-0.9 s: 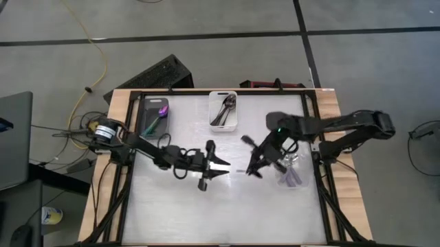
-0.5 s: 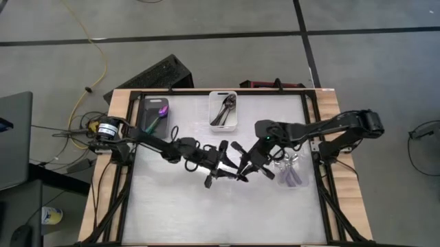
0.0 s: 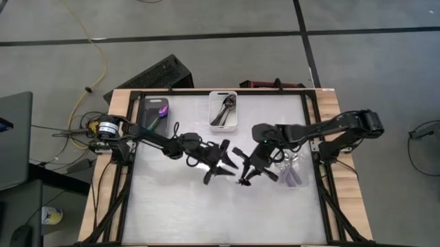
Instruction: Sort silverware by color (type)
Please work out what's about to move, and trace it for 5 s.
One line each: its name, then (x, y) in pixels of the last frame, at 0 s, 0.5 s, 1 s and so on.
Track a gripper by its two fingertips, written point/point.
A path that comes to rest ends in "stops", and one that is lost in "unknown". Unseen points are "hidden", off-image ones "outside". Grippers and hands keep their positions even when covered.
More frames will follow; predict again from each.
dark metal spoon: (243, 183) (239, 176) (233, 170) (219, 148) (210, 116) (218, 112) (226, 108) stops
robot's left gripper: (239, 168)/(236, 173) (237, 172)/(234, 177) (235, 175)/(235, 175) (232, 160)/(232, 160) (211, 106)/(211, 106) (221, 109)/(221, 109) (221, 114)/(221, 114) (220, 113)/(222, 114) (218, 106)/(221, 108) (201, 94)/(203, 97) (193, 102)/(195, 105)
robot's right gripper: (241, 184)/(240, 184) (234, 176)/(233, 175) (233, 173)/(232, 171) (239, 153)/(235, 141) (257, 147)/(254, 135) (260, 153)/(257, 142) (261, 153)/(258, 142) (262, 153)/(259, 142) (253, 146)/(251, 135) (244, 112)/(244, 112) (238, 103)/(238, 103)

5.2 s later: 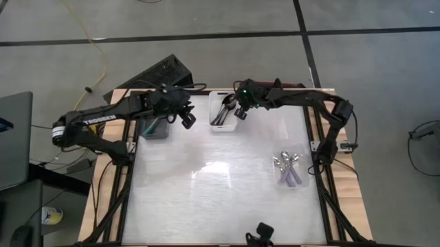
robot's left gripper: (192, 103)/(194, 106) (194, 110)/(196, 113) (201, 135)/(201, 139) (179, 134)/(179, 137) (174, 139)/(174, 142) (174, 142)/(174, 146) (175, 145)/(175, 148) stops
robot's right gripper: (239, 101)/(239, 101) (253, 106)/(253, 106) (269, 140)/(269, 139) (277, 147)/(277, 147) stops

